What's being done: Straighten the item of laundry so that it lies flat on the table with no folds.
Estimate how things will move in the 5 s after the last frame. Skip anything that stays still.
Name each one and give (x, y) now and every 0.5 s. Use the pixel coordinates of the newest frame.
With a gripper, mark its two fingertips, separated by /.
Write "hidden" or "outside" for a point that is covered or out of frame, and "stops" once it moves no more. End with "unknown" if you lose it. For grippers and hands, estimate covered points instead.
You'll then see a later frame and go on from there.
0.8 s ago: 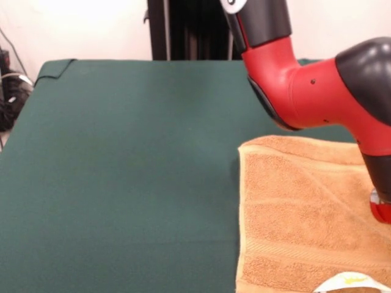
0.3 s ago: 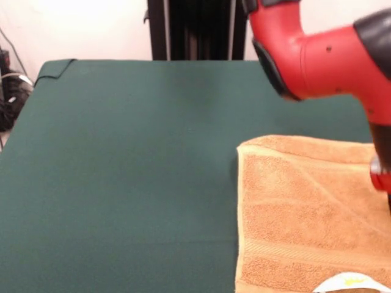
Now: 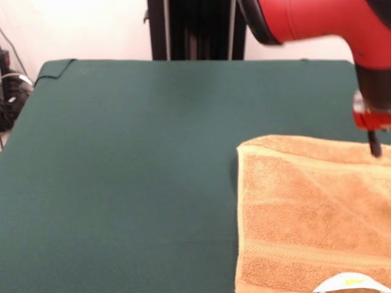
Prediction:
orange towel: (338, 220) (338, 220) (338, 220) (338, 220) (338, 220) (338, 220) (338, 220) (338, 220) (337, 220) (335, 220) (315, 216)
red and black robot gripper: (377, 156)/(390, 157) (337, 122)/(380, 123) (287, 125)/(327, 128) (257, 144)/(294, 149) (245, 158)/(280, 164) (243, 163)/(277, 169) (240, 171)/(272, 178) (242, 178)/(265, 184) (247, 179)/(258, 182) (244, 178)/(255, 181) (226, 167)/(237, 170)

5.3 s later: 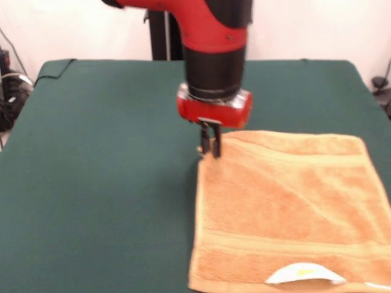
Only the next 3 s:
orange towel: (292, 212) (230, 197) (205, 197) stops
red and black robot gripper: (206, 154)/(217, 157) (155, 123)/(167, 127) (126, 109)/(158, 118) (125, 109)/(159, 117) (126, 109)/(159, 117) (125, 90)/(159, 98) (123, 60)/(158, 68)

